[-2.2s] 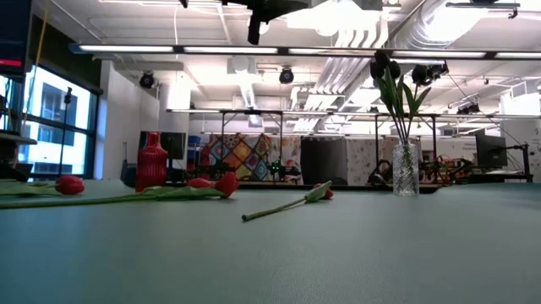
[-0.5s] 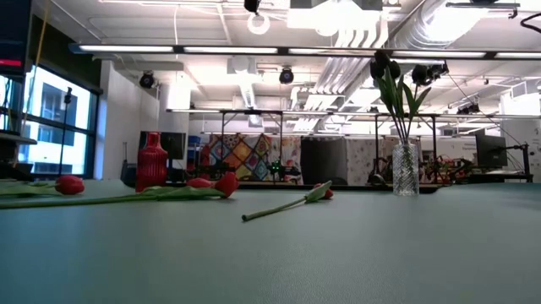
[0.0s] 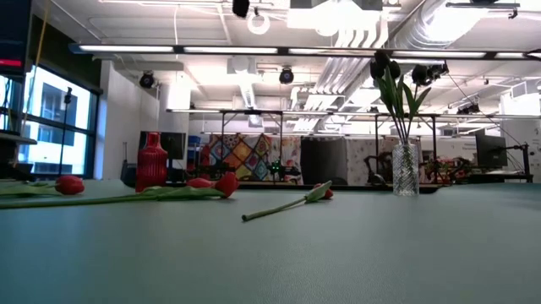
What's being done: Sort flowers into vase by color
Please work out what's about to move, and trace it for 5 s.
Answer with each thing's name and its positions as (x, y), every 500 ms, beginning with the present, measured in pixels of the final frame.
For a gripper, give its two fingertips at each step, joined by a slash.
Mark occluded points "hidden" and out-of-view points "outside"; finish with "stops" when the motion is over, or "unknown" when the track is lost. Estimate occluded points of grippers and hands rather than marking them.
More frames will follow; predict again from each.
robot's left gripper: outside (349, 7)/outside (351, 5)/outside (356, 1)/outside outside outside outside outside outside outside outside

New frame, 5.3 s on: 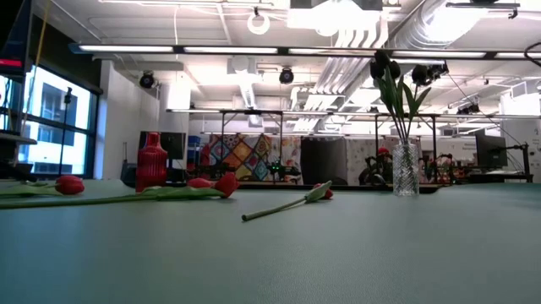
robot's left gripper: outside outside outside outside outside outside outside (260, 63)/(277, 58) (246, 85)/(257, 81) (294, 146)/(308, 140) (313, 180)/(328, 174)

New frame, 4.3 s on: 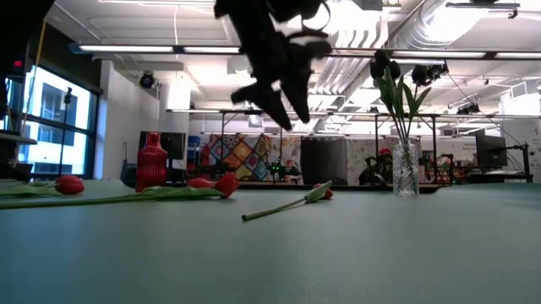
red tulip with green stem: (298, 201) (298, 201) (294, 201) (278, 190) (247, 142) (205, 72) (168, 41) (168, 53) (168, 61) (170, 71) (172, 89)
robot's left gripper: (288, 126)/(303, 120) (307, 165)/(321, 160) (307, 193)/(322, 189) (311, 200)/(316, 199) (301, 120)/(301, 120) (228, 58)/(228, 58) (186, 17)/(186, 17) (178, 26)/(178, 26) (177, 30)/(177, 30) (183, 43)/(183, 43) (181, 61)/(186, 59)

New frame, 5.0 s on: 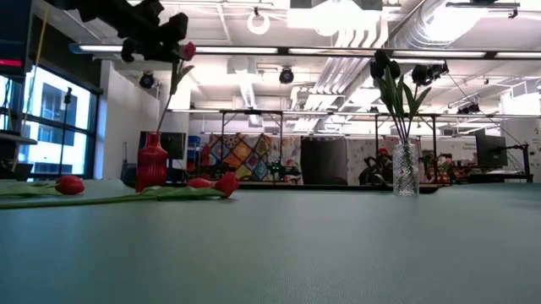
red tulip with green stem: (27, 189) (27, 189) (27, 189) (27, 189) (27, 189) (27, 189) (31, 191) (37, 193) (54, 170) (110, 123) (144, 51)
robot's left gripper: (181, 61)/(186, 59) (166, 47)/(173, 44) (154, 47)/(161, 43) (125, 92)/(134, 87) (87, 147)/(99, 145) (61, 166)/(73, 168) (63, 189)/(74, 194) (72, 192)/(74, 193) (95, 165)/(96, 165) (147, 94)/(147, 94) (153, 12)/(153, 12)

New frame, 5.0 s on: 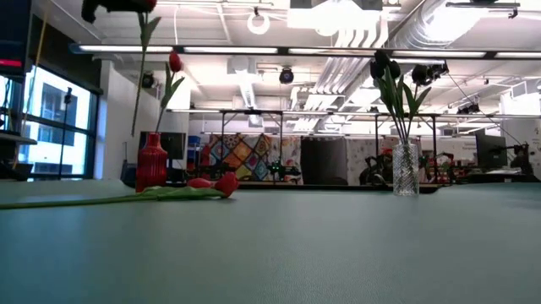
red tulip with green stem: (144, 51) (148, 49) (152, 47) (154, 47) (153, 47) (153, 48) (152, 54) (154, 67) (150, 74) (149, 80) (149, 94)
robot's left gripper: (153, 12)/(153, 12) outside outside (159, 16)/(159, 16) (155, 7)/(155, 7) (159, 7)/(159, 7) (155, 13)/(155, 13) (161, 33)/(162, 33) (149, 29)/(156, 26) (154, 43)/(167, 39) (149, 64)/(168, 54)

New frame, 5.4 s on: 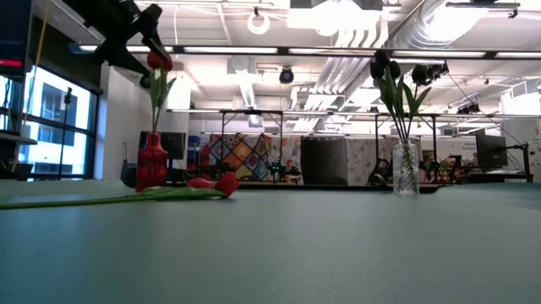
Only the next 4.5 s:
red tulip with green stem: (145, 193) (145, 193) (145, 193) (145, 193) (145, 193) (145, 193) (149, 193) (161, 128) (173, 62) (166, 36)
robot's left gripper: (150, 73)/(169, 61) (138, 53)/(156, 41) (127, 84)/(142, 68) (143, 132)/(157, 116) (166, 173)/(181, 163) (178, 197)/(195, 189) (188, 198)/(192, 196) (217, 145)/(217, 145) (213, 35)/(213, 34) outside

